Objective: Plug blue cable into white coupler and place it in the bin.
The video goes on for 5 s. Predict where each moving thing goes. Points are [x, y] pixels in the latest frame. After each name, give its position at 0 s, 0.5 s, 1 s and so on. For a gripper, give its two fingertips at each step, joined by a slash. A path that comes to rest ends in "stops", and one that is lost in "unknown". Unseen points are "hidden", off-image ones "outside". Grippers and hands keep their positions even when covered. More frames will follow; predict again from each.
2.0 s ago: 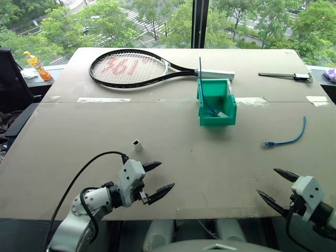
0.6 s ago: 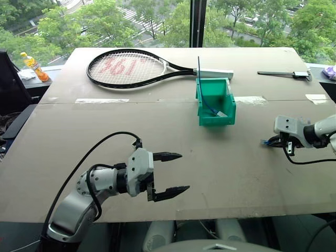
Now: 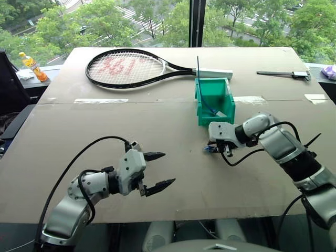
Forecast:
blue ethernet cable: [233, 143] [233, 143] [233, 144] [234, 145] [251, 106] [245, 103] [246, 101] [240, 99] [233, 101] [234, 102] [238, 97]
white coupler: [135, 146] hidden hidden [135, 146] hidden hidden hidden [132, 148] [133, 147] [134, 147] [154, 143]
left gripper: [166, 154]/[176, 179] [177, 138]/[185, 160] [198, 138]/[202, 154] [208, 148]/[209, 151] [218, 116]/[219, 123] [213, 113]/[215, 119] [202, 115]/[207, 123] [147, 112]/[163, 130] [124, 133]/[141, 147] [131, 141]/[143, 150] [158, 141]/[162, 145]
right gripper: [208, 145]/[208, 151] [222, 139]/[218, 165] [254, 151]/[240, 175] [271, 157]/[249, 177] [236, 124]/[225, 123] [216, 111]/[213, 110] [218, 111]/[215, 111] [215, 109]/[212, 111] [209, 112]/[206, 114] [210, 114]/[208, 116] [215, 116]/[213, 119]

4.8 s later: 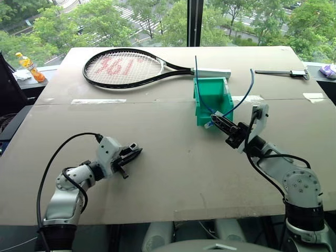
blue ethernet cable: [237, 103] [238, 87] [201, 94] [181, 102] [174, 110] [175, 111] [181, 110] [185, 109] [175, 111] [171, 116] [170, 116]
white coupler: [134, 148] [184, 135] [191, 139] [194, 141] stops
left gripper: [137, 145]/[142, 149] [188, 134]/[191, 140] [194, 139]/[197, 145] [196, 141]/[199, 146] stops
right gripper: [213, 114]/[211, 117] [219, 118]/[217, 122] [199, 124]/[198, 128] [190, 129]/[189, 134] [189, 133]/[188, 137] [189, 133]/[190, 138] [191, 132]/[191, 137] [192, 132]/[193, 137] [190, 132]/[191, 137] stops

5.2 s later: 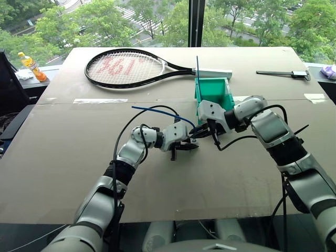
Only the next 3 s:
blue ethernet cable: [170, 115] [170, 115] [168, 117] [164, 78] [179, 49] [193, 72] [191, 75]
white coupler: [194, 141] [194, 141] [193, 140] [195, 110] [210, 90] [221, 105] [220, 105]
left gripper: [196, 141]/[199, 146] [197, 140]/[200, 146] [196, 139]/[199, 144] [198, 110]/[202, 114] [214, 84]/[218, 88] [211, 88]/[220, 93] [190, 86]/[205, 92]
right gripper: [189, 133]/[190, 138] [188, 133]/[190, 138] [192, 123]/[190, 138] [224, 114]/[213, 137] [267, 128]/[244, 143] [275, 128]/[250, 141] [270, 122]/[247, 135]

